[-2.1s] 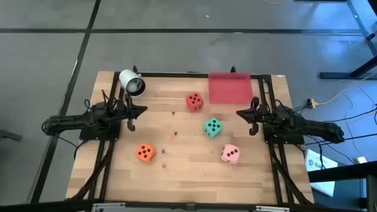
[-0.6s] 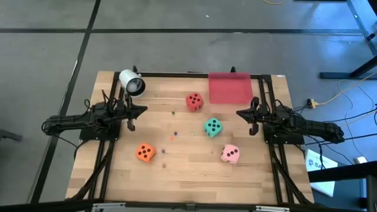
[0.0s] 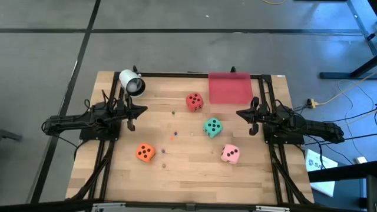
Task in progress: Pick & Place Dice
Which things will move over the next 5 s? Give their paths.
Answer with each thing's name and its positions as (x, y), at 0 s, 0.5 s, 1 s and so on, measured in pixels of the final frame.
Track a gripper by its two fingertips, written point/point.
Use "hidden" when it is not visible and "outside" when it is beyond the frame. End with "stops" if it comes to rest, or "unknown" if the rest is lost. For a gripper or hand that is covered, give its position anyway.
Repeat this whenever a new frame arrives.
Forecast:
robot's right gripper: (236, 113)/(236, 112) (236, 113)/(236, 112) (236, 113)/(236, 112) (236, 113)/(237, 112) (236, 118)/(235, 115) (228, 128)/(226, 118) (218, 132)/(216, 119) (217, 130)/(216, 117) (215, 131)/(215, 118) (219, 134)/(220, 122) (218, 136)/(219, 124)

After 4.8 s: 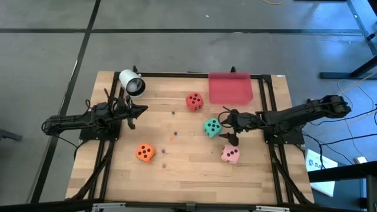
large teal die: (213, 128) (211, 128) (211, 128) (212, 128) (212, 128) (213, 127) (212, 127) (211, 127) (215, 128) (243, 126) (254, 118)
robot's left gripper: (149, 106)/(149, 106) (152, 108)/(152, 109) (160, 108)/(160, 110) (179, 113)/(179, 116) (192, 119)/(192, 122) (200, 123)/(200, 126) (204, 124)/(204, 126) stops
robot's right gripper: (219, 136)/(221, 124) (217, 133)/(218, 120) (216, 132)/(218, 119) (224, 133)/(227, 120) (221, 134)/(224, 122) (220, 134)/(222, 122) (215, 136)/(216, 125) (213, 136)/(215, 124) (212, 135)/(213, 123) (207, 133)/(207, 120) (211, 132)/(212, 119)

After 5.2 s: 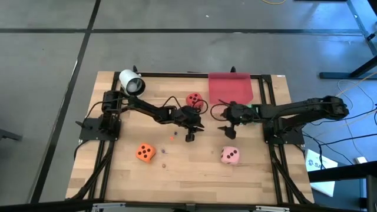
large teal die: (251, 114) (254, 119) (255, 121) hidden hidden (236, 120) (234, 119) stops
robot's right gripper: (219, 127)/(222, 115) (233, 119)/(237, 109) (249, 116)/(249, 116) (262, 115)/(262, 115) (263, 116)/(263, 116) (258, 118)/(258, 118) (239, 117)/(239, 117) (233, 122)/(237, 117) (233, 123)/(240, 112) (234, 127)/(239, 116) (234, 130)/(235, 117)

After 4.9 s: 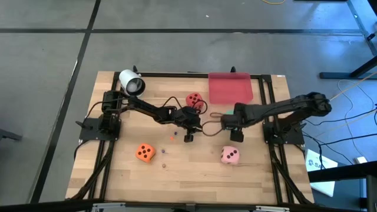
large teal die: (233, 119) (231, 119) (231, 118) (231, 118) (232, 119) (232, 119) (231, 119) (229, 107) (227, 90) (224, 83) (223, 86)
robot's left gripper: (203, 126)/(203, 129) (203, 126)/(203, 129) (203, 126)/(203, 129) (203, 126)/(203, 129) (203, 126)/(203, 129) (203, 126)/(203, 129) (203, 126)/(203, 129) (203, 126)/(203, 129) (203, 127)/(203, 129) (196, 127)/(195, 130) (195, 130)/(194, 132)
robot's right gripper: (234, 130)/(236, 118) (233, 127)/(233, 115) (232, 126)/(233, 115) (232, 124)/(233, 117) (233, 125)/(234, 119) (233, 124)/(234, 119) (233, 123)/(234, 119) (233, 110)/(233, 108) (232, 91)/(232, 91) (225, 84)/(225, 84) (222, 88)/(222, 88)

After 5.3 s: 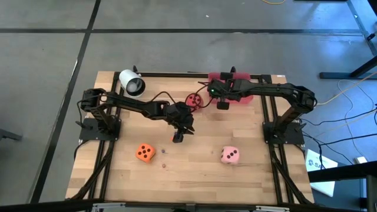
robot's left gripper: (195, 130)/(194, 132) (195, 129)/(194, 132) (195, 129)/(194, 132) (195, 129)/(194, 132) (195, 129)/(194, 132) (195, 129)/(194, 132) (195, 128)/(194, 131) (193, 128)/(193, 130) (180, 120)/(179, 123) (174, 116)/(174, 119) (176, 113)/(176, 116)
robot's right gripper: (221, 90)/(221, 90) (217, 98)/(217, 96) (218, 97)/(219, 91) (220, 98)/(220, 97) (219, 96)/(219, 96) (218, 97)/(218, 97) (211, 100)/(212, 100) (205, 113)/(206, 106) (206, 105)/(208, 92) (216, 107)/(220, 95) (210, 118)/(212, 107)

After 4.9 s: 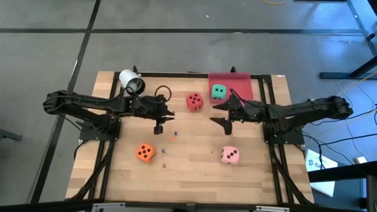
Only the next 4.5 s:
robot's left gripper: (175, 113)/(175, 116) (177, 107)/(178, 110) (185, 96)/(187, 104) (195, 95)/(197, 106) (201, 97)/(204, 108) (200, 97)/(204, 107) (196, 97)/(199, 106) (198, 95)/(201, 104) (198, 94)/(201, 103) (193, 93)/(197, 103)
robot's right gripper: (210, 118)/(212, 107) (210, 117)/(213, 106) (210, 117)/(213, 106) (216, 113)/(222, 102) (222, 119)/(227, 109) (222, 125)/(226, 113) stops

